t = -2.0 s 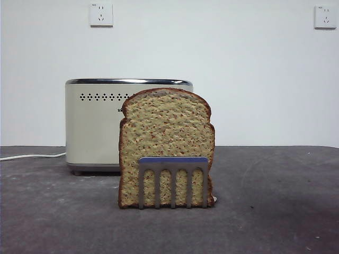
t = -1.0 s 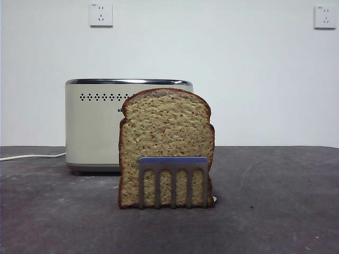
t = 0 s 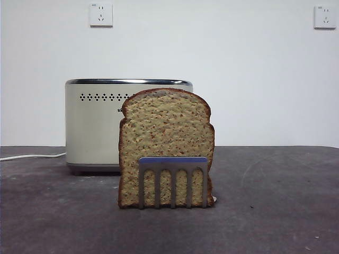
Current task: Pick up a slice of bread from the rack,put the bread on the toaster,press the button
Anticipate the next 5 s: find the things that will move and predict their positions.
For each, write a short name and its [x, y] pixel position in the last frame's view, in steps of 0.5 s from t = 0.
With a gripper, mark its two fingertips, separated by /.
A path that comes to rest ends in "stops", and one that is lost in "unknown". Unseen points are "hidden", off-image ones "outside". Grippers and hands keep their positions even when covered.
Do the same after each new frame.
slice of brown bread: [166, 149] [166, 149] [166, 149] [166, 149] [173, 71] [138, 29] [128, 33] [130, 65] [129, 83] [126, 89] [126, 90]
left gripper: outside outside [169, 107]/[165, 112] [169, 110]/[168, 111] [174, 31]/[173, 32] outside [131, 22]/[131, 24] [131, 39]/[131, 39] [128, 38]/[124, 39] [124, 12]/[110, 17] outside
right gripper: outside outside outside outside outside outside outside outside outside [240, 46]/[240, 47] [207, 81]/[207, 82]

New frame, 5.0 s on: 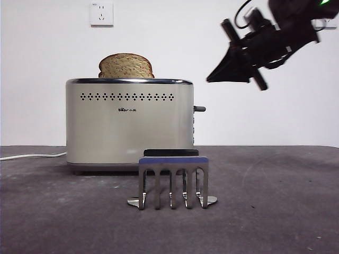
slice of brown bread: [126, 89] [126, 94] [126, 110] [126, 111] [126, 102] [125, 93] [124, 89] stops
grey toaster lever: [199, 108] [200, 113] [199, 130] [199, 131] [199, 119] [199, 112] stops
right gripper: [207, 79]/[208, 81] [198, 107]/[198, 109] [197, 124]/[197, 126] [197, 125]/[197, 126] [201, 113]/[202, 115] outside outside outside outside outside outside

